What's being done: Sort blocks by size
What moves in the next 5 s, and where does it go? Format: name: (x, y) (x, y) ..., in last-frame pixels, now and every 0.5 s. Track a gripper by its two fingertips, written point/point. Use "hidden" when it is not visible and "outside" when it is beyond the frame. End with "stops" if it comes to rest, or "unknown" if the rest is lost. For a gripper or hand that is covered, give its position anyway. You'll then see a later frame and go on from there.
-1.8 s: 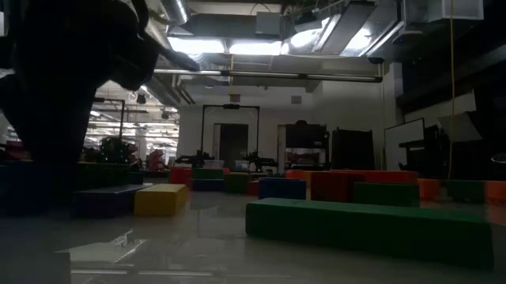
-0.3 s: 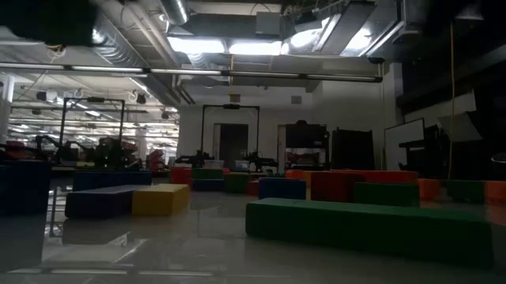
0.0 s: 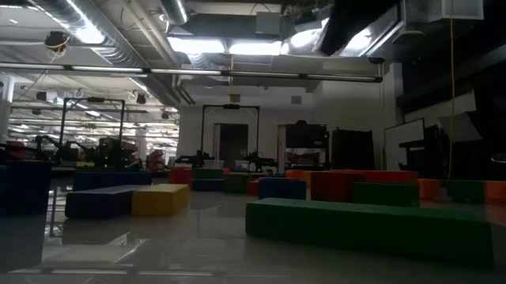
small blue block: (282, 191) (282, 191) (282, 191) (283, 183) (286, 151) hidden hidden hidden hidden hidden hidden
robot's left gripper: outside outside outside outside outside outside (154, 79)/(160, 63) (155, 135)/(164, 126) (130, 168)/(138, 165) (122, 171)/(130, 166) (125, 170)/(131, 165)
robot's right gripper: (339, 32)/(322, 50) (289, 129)/(284, 135) (285, 172)/(279, 170) (281, 198)/(278, 191) (298, 107)/(291, 119) outside outside outside outside outside outside

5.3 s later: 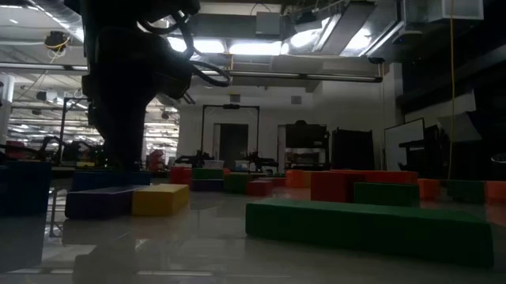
long blue block: (111, 182) (111, 182) (115, 182) (119, 182) (98, 130) (55, 35) hidden hidden hidden (8, 89) hidden
robot's left gripper: (130, 168)/(135, 162) (114, 170)/(118, 167) (121, 179)/(126, 177) (123, 189)/(129, 189) (128, 172)/(129, 170) outside outside outside outside outside outside

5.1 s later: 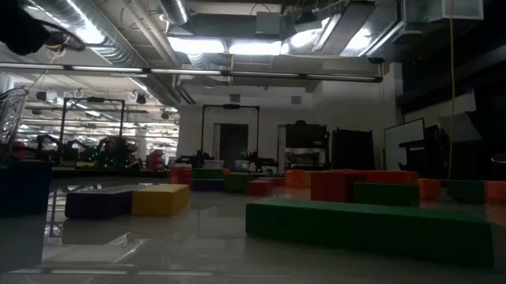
large blue block: (23, 189) (23, 189) (23, 189) (23, 189) (38, 167) (75, 112) (113, 57) hidden hidden hidden hidden
robot's left gripper: outside outside (107, 34)/outside (74, 155)/(3, 159) (43, 208)/outside (36, 204)/(3, 209) (105, 95)/(76, 87) outside outside outside outside
robot's right gripper: outside outside/(326, 1) outside outside outside outside outside outside outside outside outside

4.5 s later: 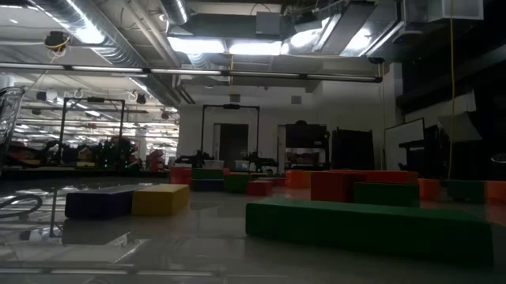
long purple block: (108, 201) (108, 201) (108, 201) (108, 201) (109, 200) (114, 197) (119, 193) (110, 195) (126, 51) hidden hidden
yellow block: (161, 200) (161, 200) (161, 200) (161, 200) (161, 200) (166, 200) (170, 200) (176, 200) stops
robot's left gripper: outside outside outside (179, 69)/(150, 37) (154, 154)/(107, 151) (143, 178)/(85, 187) (140, 204)/(89, 214) (113, 213)/(93, 216) (152, 70)/(142, 65) outside outside
robot's right gripper: outside outside outside outside outside outside outside outside outside outside outside/(337, 59)

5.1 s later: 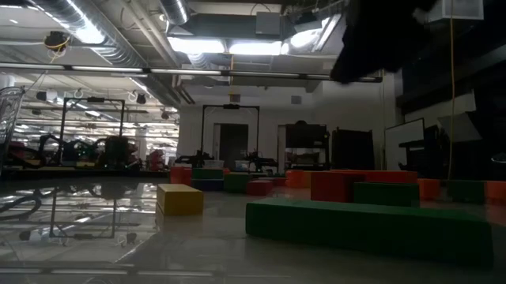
long green block: (369, 230) (367, 230) (368, 233) (369, 235) (367, 233) (325, 222) hidden hidden hidden hidden hidden
short green block: (387, 200) (424, 201) (444, 202) (444, 202) hidden (444, 202) stops
long red-orange block: (375, 189) hidden (387, 191) (387, 191) (387, 191) hidden (387, 191) stops
robot's right gripper: (361, 19)/(335, 78) (359, 205)/(339, 203) (348, 177)/(333, 192) (374, 182)/(354, 193) (395, 265)/(369, 245) (358, 248)/(350, 238) (158, 17)/(176, 47) outside outside outside outside

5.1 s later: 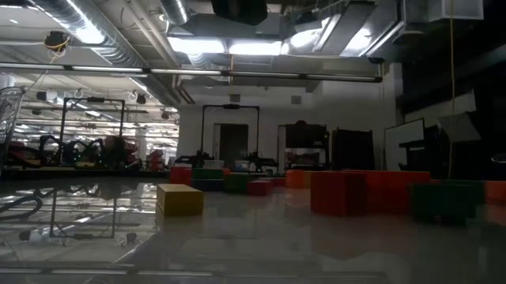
robot's left gripper: outside outside outside outside outside (87, 26)/(91, 16) (164, 83)/(174, 80) (183, 120)/(195, 119) (174, 157)/(188, 159) (175, 168)/(188, 170) (175, 171)/(188, 174)
robot's right gripper: outside outside outside outside/(153, 32) (125, 7)/(156, 52) (230, 67)/(242, 86) (318, 45)/(314, 51) (361, 50)/(354, 52) (394, 97)/(386, 99) (406, 116)/(397, 117) (405, 118)/(395, 119)

